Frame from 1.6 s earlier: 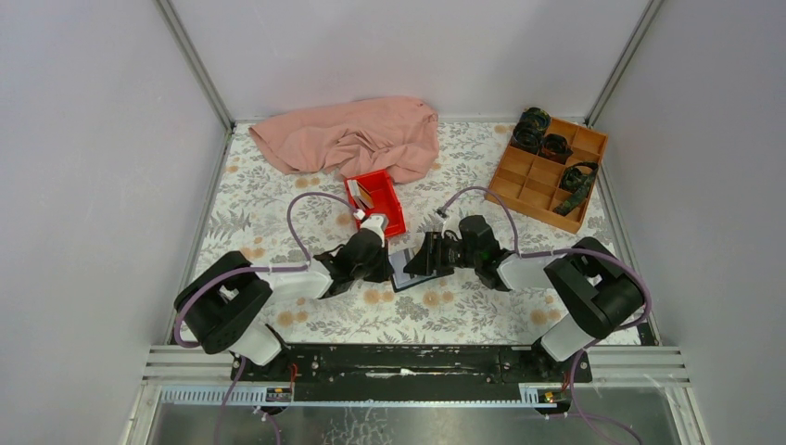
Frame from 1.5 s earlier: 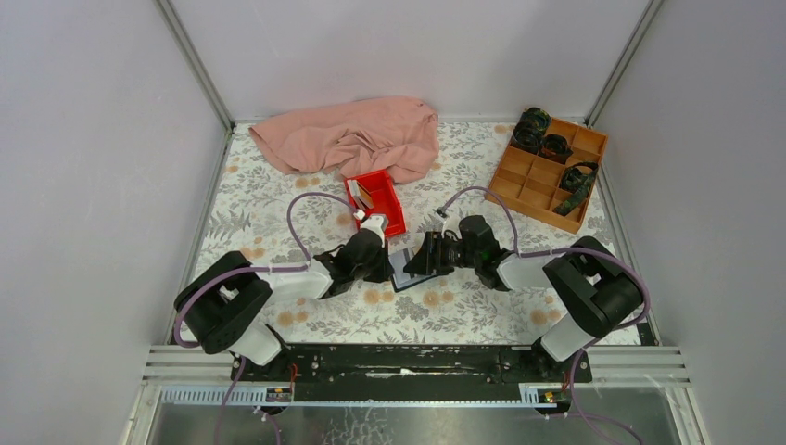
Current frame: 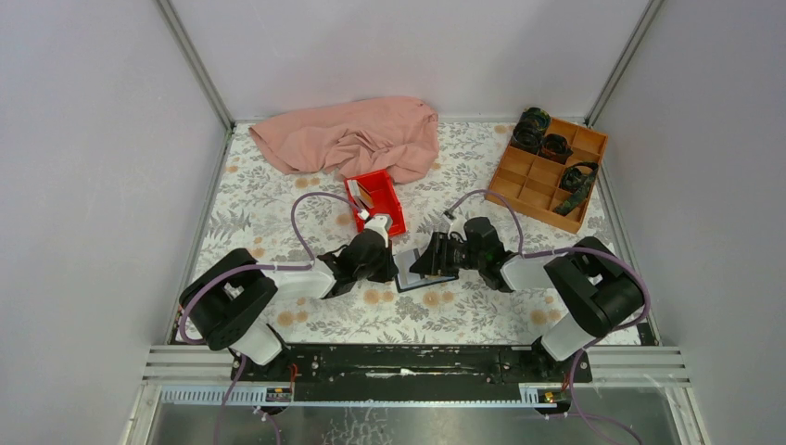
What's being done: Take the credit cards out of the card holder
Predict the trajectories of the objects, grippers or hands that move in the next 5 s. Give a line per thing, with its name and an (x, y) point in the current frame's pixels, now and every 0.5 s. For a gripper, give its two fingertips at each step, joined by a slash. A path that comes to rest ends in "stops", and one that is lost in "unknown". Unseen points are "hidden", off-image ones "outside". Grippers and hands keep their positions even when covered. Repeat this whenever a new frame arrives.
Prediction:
white card with black stripe: (409, 266) (413, 263) (417, 261) (428, 249) (428, 237) (420, 240) (419, 242) (418, 251) (416, 267) (415, 270) (408, 254)
robot's left gripper: (398, 271)/(398, 271) (399, 271)/(399, 271) (398, 271)/(398, 271) (399, 273)/(399, 273) (402, 243)/(417, 250) (412, 242)/(417, 246) (416, 247)/(416, 247) (411, 248)/(415, 253) (413, 252)/(416, 257) (412, 256)/(412, 256) (404, 242)/(404, 242)
robot's right gripper: (411, 268)/(420, 269) (419, 265)/(424, 265) (426, 265)/(426, 265) (444, 252)/(444, 252) (439, 242)/(439, 242) (433, 245)/(433, 245) (433, 245)/(433, 245) (430, 251)/(430, 251) (429, 268)/(429, 268) (429, 270)/(429, 270) (429, 261)/(433, 254)

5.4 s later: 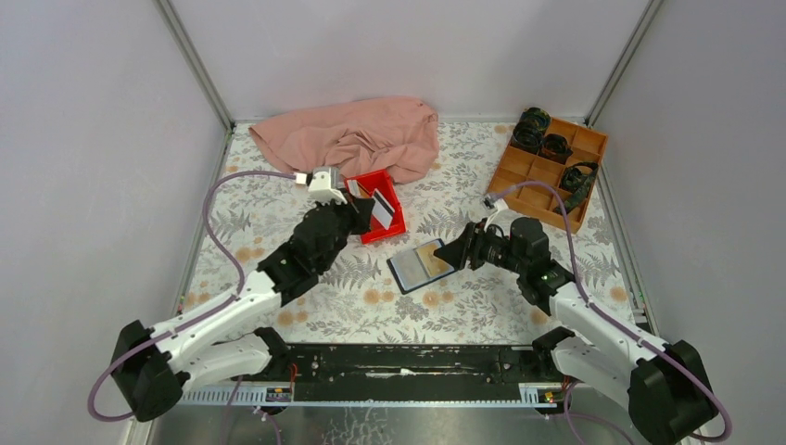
white card with black stripe: (382, 209) (373, 180) (369, 176) hidden hidden hidden hidden hidden hidden hidden (365, 194)
robot's left gripper: (374, 200)/(374, 200) (364, 168)/(364, 168) (359, 166)/(359, 166) (355, 172)/(355, 172) (354, 181)/(354, 181) (352, 185)/(352, 185) (354, 184)/(354, 184) (353, 184)/(355, 183) (353, 174)/(357, 172) (404, 235)/(404, 235) (399, 279)/(424, 278)

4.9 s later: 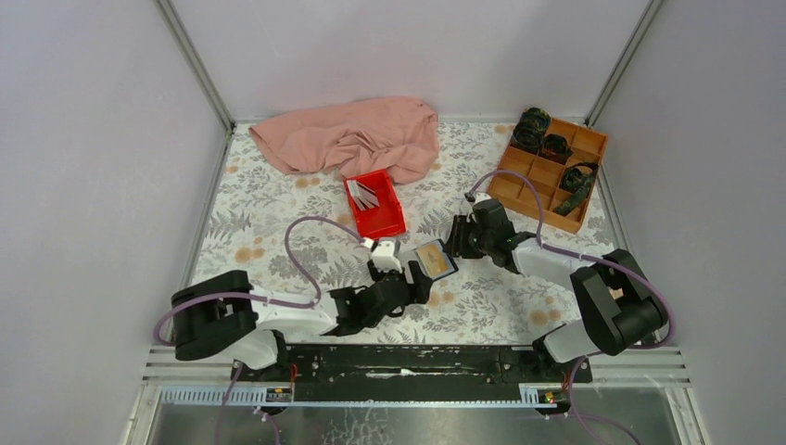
robot's left gripper: (405, 278)/(429, 279) (399, 276)/(421, 274) (406, 268)/(426, 267) (420, 265)/(434, 264) (425, 255)/(440, 255) (425, 262)/(440, 261) (429, 258)/(442, 256) (432, 256)/(441, 254) (437, 256)/(445, 253) (434, 262)/(436, 261) (430, 263)/(430, 263)
robot's right gripper: (444, 249)/(455, 249) (453, 263)/(453, 263) (455, 267)/(457, 267) (450, 261)/(453, 261) (447, 257)/(450, 258) stops

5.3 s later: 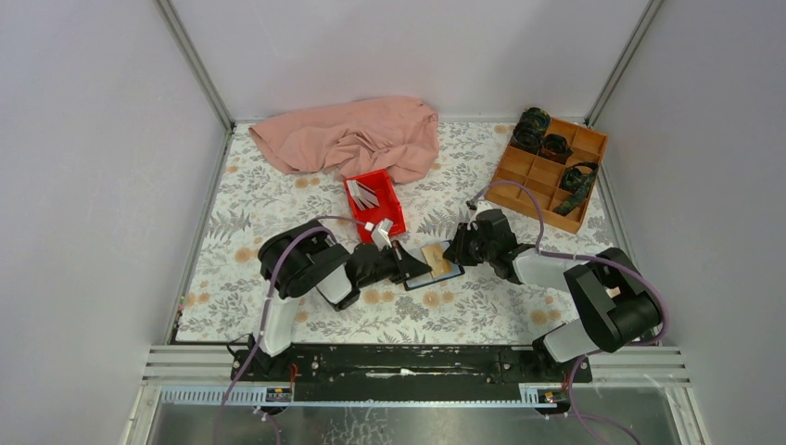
yellow card: (436, 261) (430, 262) (424, 264) (421, 255) (418, 250) (423, 260) (428, 271) (428, 271) (426, 266) (424, 263) (422, 259)
robot's left gripper: (430, 264)/(430, 264) (421, 264)/(421, 264) (416, 268)/(416, 268) (415, 265)/(415, 265) (409, 256)/(409, 256) (417, 269)/(417, 269) (418, 277)/(418, 277) (416, 270)/(416, 277) (415, 270)/(414, 279) (415, 273)/(415, 273) (408, 266)/(408, 266)

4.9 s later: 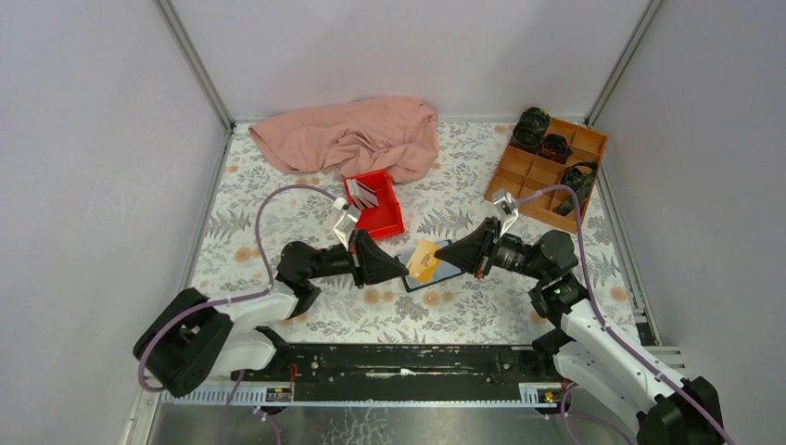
yellow card: (422, 261) (420, 254) (419, 250) (418, 247) (416, 245) (420, 256) (424, 267) (425, 271) (423, 267) (420, 261) (413, 215)
robot's left gripper: (409, 268)/(409, 268) (403, 252)/(403, 252) (395, 237)/(398, 244) (390, 243)/(393, 254) (402, 247)/(403, 255) (410, 250)/(410, 250) (414, 264)/(414, 264) (415, 268)/(415, 268) (416, 263)/(415, 269) (411, 265)/(411, 265) (412, 229)/(412, 229)
robot's right gripper: (436, 251)/(436, 251) (436, 253)/(436, 253) (436, 252)/(436, 252) (432, 246)/(432, 246) (433, 247)/(433, 247) (434, 251)/(434, 251) (436, 252)/(439, 244) (435, 256)/(437, 250) (435, 252)/(435, 252) (434, 246)/(434, 246) (442, 236)/(453, 224)

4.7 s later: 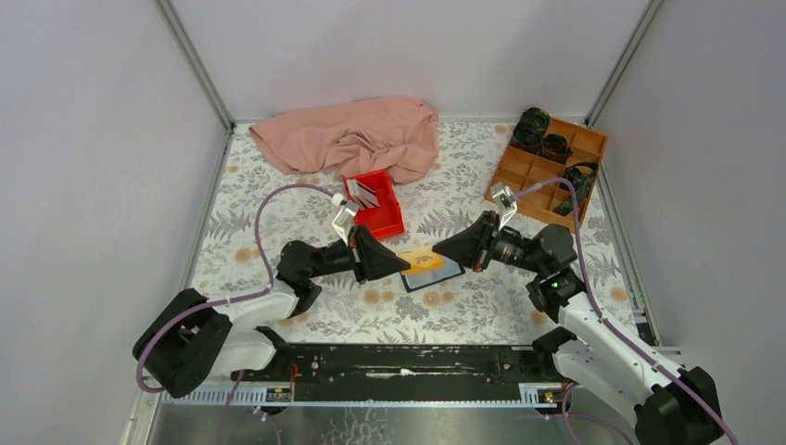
yellow card: (420, 259) (399, 188) (360, 172) (362, 178) (364, 183) (368, 183) (366, 189) (372, 196) (372, 197) hidden (372, 197)
robot's left gripper: (411, 262)/(411, 262) (388, 181)/(388, 181) (357, 171)/(357, 171) (360, 187)/(360, 187) (361, 183)/(361, 183) (365, 180)/(365, 180) (363, 187)/(363, 187) (359, 190)/(361, 190) (356, 179)/(357, 178) (394, 224)/(394, 224) (344, 250)/(365, 248)
robot's right gripper: (434, 245)/(434, 245) (446, 233)/(461, 225) (445, 247)/(461, 241) (444, 251)/(460, 246) (444, 251)/(460, 246) (444, 251)/(459, 246) (444, 252)/(459, 247) (444, 252)/(459, 247) (444, 252)/(459, 248) (438, 264)/(456, 261) (421, 264)/(443, 255)

